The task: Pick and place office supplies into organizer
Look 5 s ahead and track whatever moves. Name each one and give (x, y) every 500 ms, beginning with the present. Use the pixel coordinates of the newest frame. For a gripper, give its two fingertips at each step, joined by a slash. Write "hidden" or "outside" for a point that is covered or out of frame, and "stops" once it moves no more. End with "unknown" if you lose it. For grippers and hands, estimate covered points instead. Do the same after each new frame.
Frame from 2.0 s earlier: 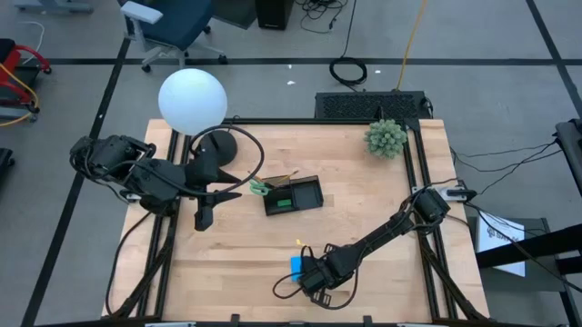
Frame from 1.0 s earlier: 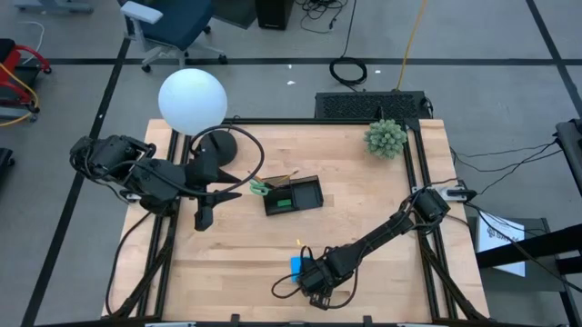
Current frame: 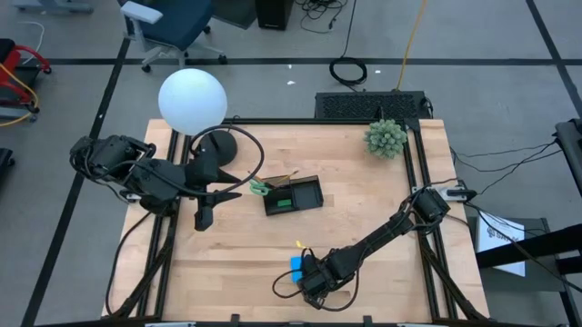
robot's right gripper: (316, 280)/(320, 273) (316, 278)/(321, 271) (321, 273)/(326, 267) (322, 267)/(327, 261) (321, 267)/(325, 261) (321, 268)/(323, 260) (328, 263)/(327, 255) (327, 276)/(323, 267) (321, 277)/(316, 270) (322, 280)/(316, 274) (323, 281)/(316, 275)

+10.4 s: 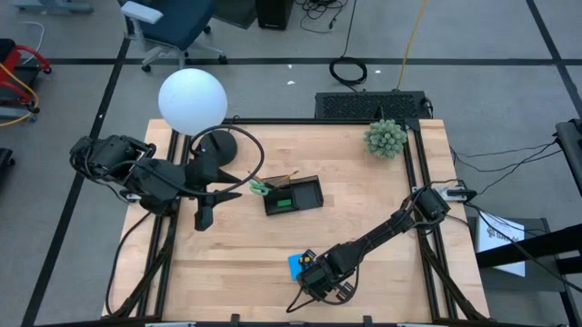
robot's right gripper: (323, 284)/(321, 282) (325, 280)/(323, 278) (327, 278)/(325, 276) (320, 270)/(318, 268) (303, 262)/(302, 259) (285, 252)/(285, 249) (276, 231)/(276, 228) (274, 211)/(274, 208) (276, 201)/(277, 198) (282, 202)/(283, 200) (282, 199)/(282, 196)

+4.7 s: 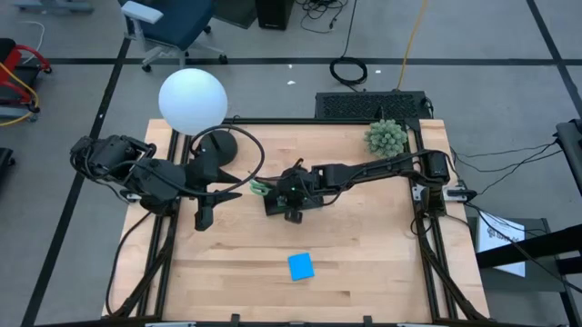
robot's right gripper: (282, 200)/(282, 197) (282, 198)/(283, 193) (281, 200)/(283, 193) (281, 215)/(282, 208) (284, 228)/(284, 221) (289, 248)/(289, 239) (295, 254)/(295, 240) (303, 266)/(300, 242) (312, 273)/(308, 247) (314, 275)/(310, 249) (309, 276)/(305, 251)

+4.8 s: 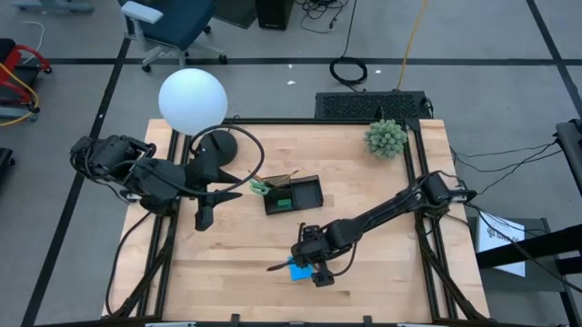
robot's right gripper: (313, 276)/(308, 251) (308, 277)/(303, 253) (306, 277)/(301, 253) (310, 278)/(305, 254) (308, 275)/(305, 250) (306, 273)/(304, 251) (304, 270)/(303, 251) (305, 264)/(303, 248) (304, 256)/(303, 240) (307, 238)/(306, 222) (313, 219)/(312, 203)

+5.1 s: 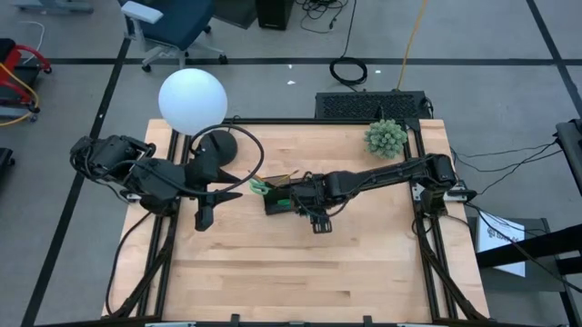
robot's right gripper: (314, 215)/(313, 200) (314, 202)/(314, 187) (311, 195)/(310, 180) (310, 198)/(309, 183) (307, 198)/(307, 184) (306, 198)/(306, 183) (306, 201)/(306, 181) (311, 202)/(310, 182) (310, 203)/(310, 181) (312, 203)/(311, 181) (312, 198)/(314, 175)

